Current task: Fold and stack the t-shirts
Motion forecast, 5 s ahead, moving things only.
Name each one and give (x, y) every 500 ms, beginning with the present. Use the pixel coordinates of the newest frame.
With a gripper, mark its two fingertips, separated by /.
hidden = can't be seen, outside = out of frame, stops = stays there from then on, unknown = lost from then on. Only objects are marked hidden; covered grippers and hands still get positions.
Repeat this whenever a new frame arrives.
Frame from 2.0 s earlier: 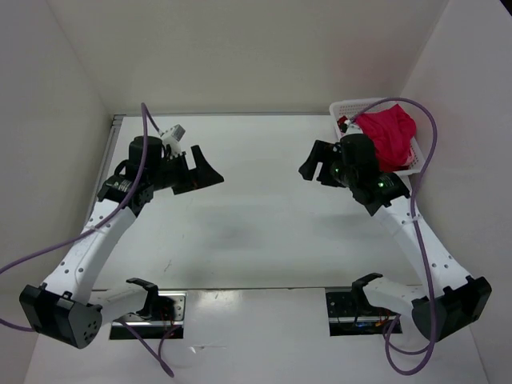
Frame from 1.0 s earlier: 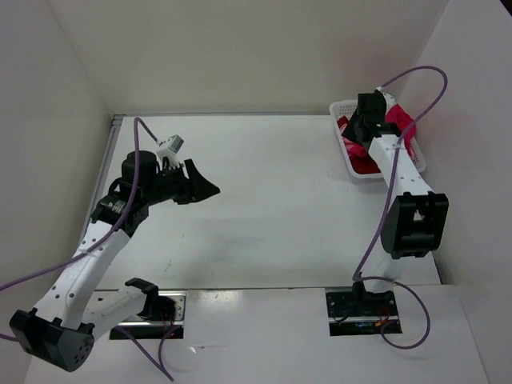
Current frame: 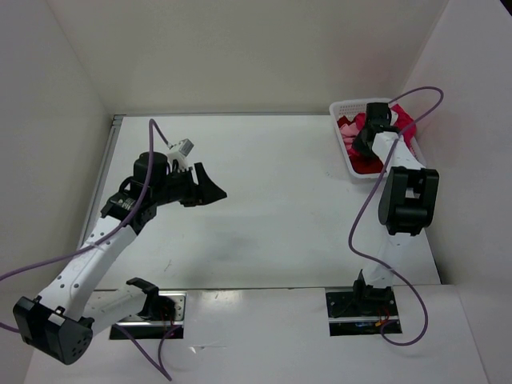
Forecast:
magenta t-shirt: (385, 134) (378, 131) (320, 143) (252, 226) (262, 198) (262, 198) (262, 198) (252, 198) (253, 196) (253, 192) (251, 188)
robot's left gripper: (214, 195)/(226, 194) (215, 189)/(227, 188) (205, 164)/(220, 158) (193, 155)/(208, 147) (191, 206)/(208, 199) (212, 235)/(231, 237) (220, 233)/(220, 233) (200, 195)/(200, 195) (186, 155)/(201, 150) (187, 229)/(203, 221) (206, 202)/(206, 202)
robot's right gripper: (358, 150)/(360, 151) (373, 107)/(373, 107) (370, 12)/(370, 12) (285, 102)/(285, 102) (306, 116)/(316, 124) (281, 217)/(283, 217) (273, 230)/(281, 231) (274, 230)/(277, 231) (281, 208)/(281, 208) (313, 203)/(313, 203) (310, 207)/(310, 207)

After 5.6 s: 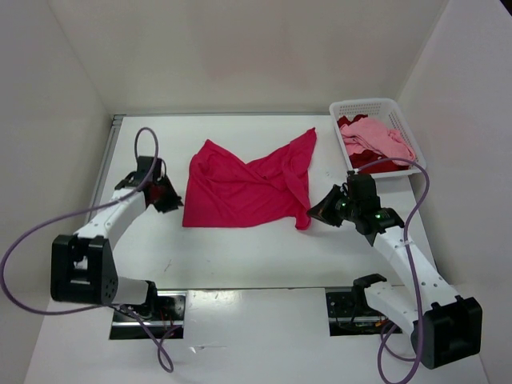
magenta t-shirt: (249, 183) (249, 177) (249, 172) (252, 161) (251, 158) (239, 144) (234, 105) (232, 155) (237, 180) (237, 178) (237, 175)
robot's left gripper: (178, 205)/(182, 203) (184, 228)/(189, 222) (185, 217)/(185, 217) (146, 103)/(146, 103) (113, 79)/(113, 79) (139, 107)/(139, 107) (108, 64)/(108, 64) (140, 189)/(140, 189) (151, 211)/(151, 211) (147, 207)/(147, 207) (149, 203)/(149, 203)
robot's right gripper: (308, 212)/(308, 212) (307, 212)/(307, 212) (307, 208)/(307, 208) (346, 109)/(346, 109) (362, 55)/(362, 55) (316, 60)/(316, 60) (349, 35)/(349, 35) (323, 201)/(323, 201) (316, 219)/(316, 219) (308, 176)/(308, 176) (304, 162)/(304, 162)

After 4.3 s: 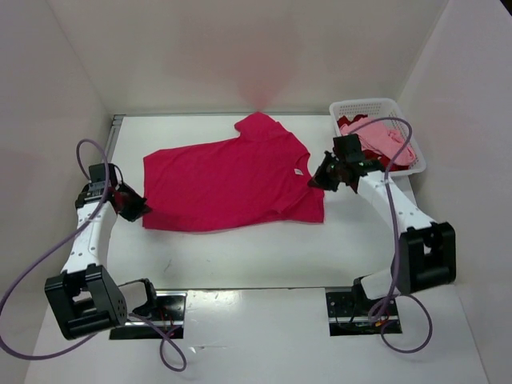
robot's left gripper: (149, 209)/(149, 209) (150, 207)/(150, 207) (149, 199)/(149, 199) (143, 196)/(148, 187) (163, 218)/(165, 214) (163, 222)/(164, 218) (152, 218)/(154, 215) (146, 215)/(148, 212) (191, 198)/(193, 196) (216, 205)/(219, 203) (207, 210)/(210, 208)
robot's right gripper: (309, 184)/(309, 184) (305, 166)/(305, 166) (300, 159)/(300, 159) (309, 161)/(311, 163) (308, 185)/(315, 188) (309, 194)/(309, 194) (316, 186)/(316, 186) (316, 182)/(321, 184) (321, 180)/(326, 182) (318, 191)/(323, 193) (323, 191)/(323, 191)

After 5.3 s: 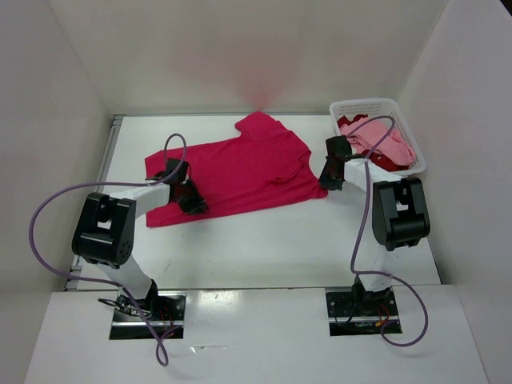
magenta t-shirt: (237, 174) (237, 174) (237, 174) (237, 174) (237, 174) (237, 174) (243, 190) (244, 206) stops
robot's left gripper: (204, 211)/(207, 208) (197, 211)/(201, 208) (209, 204)/(214, 202) (211, 204)/(215, 201) (211, 205)/(215, 203) (236, 205)/(241, 204) (239, 220)/(243, 219) (225, 240)/(232, 237) (168, 158)/(176, 151) (169, 163)/(170, 163) (151, 151)/(164, 139)
robot's right gripper: (325, 188)/(325, 188) (321, 173)/(329, 177) (286, 174)/(286, 174) (279, 190)/(279, 190) (267, 167)/(267, 167) (282, 187)/(282, 187) (288, 211)/(288, 211) (292, 220)/(292, 220) (275, 192)/(275, 192) (273, 193)/(273, 193) (273, 195)/(273, 195)

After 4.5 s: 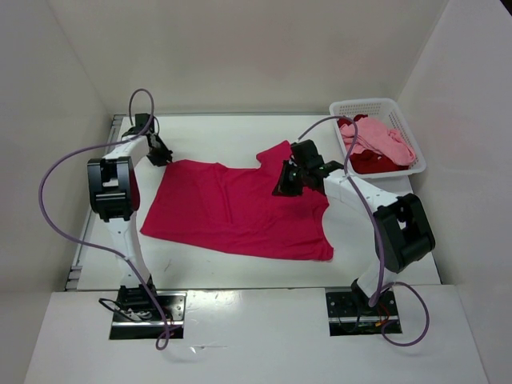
robot's left gripper: (169, 163)/(170, 163) (151, 151)/(164, 139) (161, 166)/(170, 157) (166, 162)/(171, 157) (171, 159)/(171, 159) stops
robot's right gripper: (273, 193)/(273, 193) (273, 195)/(273, 195) (271, 183)/(271, 183) (275, 152)/(282, 155) (283, 141)/(292, 143) (281, 138)/(288, 140) (284, 142)/(284, 142) (285, 135)/(290, 137) (282, 141)/(289, 142) (284, 142)/(284, 142) (300, 161)/(300, 161)

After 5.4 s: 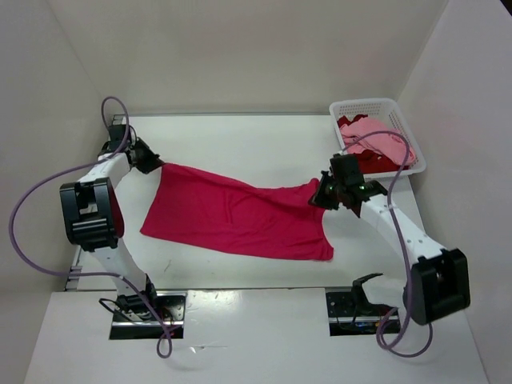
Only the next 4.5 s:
robot's left gripper: (163, 163)/(163, 163) (150, 182)/(150, 182) (141, 193)/(145, 185) (178, 198)/(181, 194) (162, 211)/(164, 208) (207, 198)/(210, 196) (187, 199)/(189, 197) (176, 196)/(178, 193) (194, 188)/(194, 187) (207, 198)/(207, 198)
robot's right gripper: (309, 202)/(309, 202) (305, 239)/(305, 239) (302, 244)/(305, 246) (287, 228)/(287, 228) (310, 205)/(317, 210) (320, 209)/(329, 215) (321, 199)/(321, 199) (318, 179)/(318, 179) (309, 174)/(309, 174) (282, 212)/(282, 212)

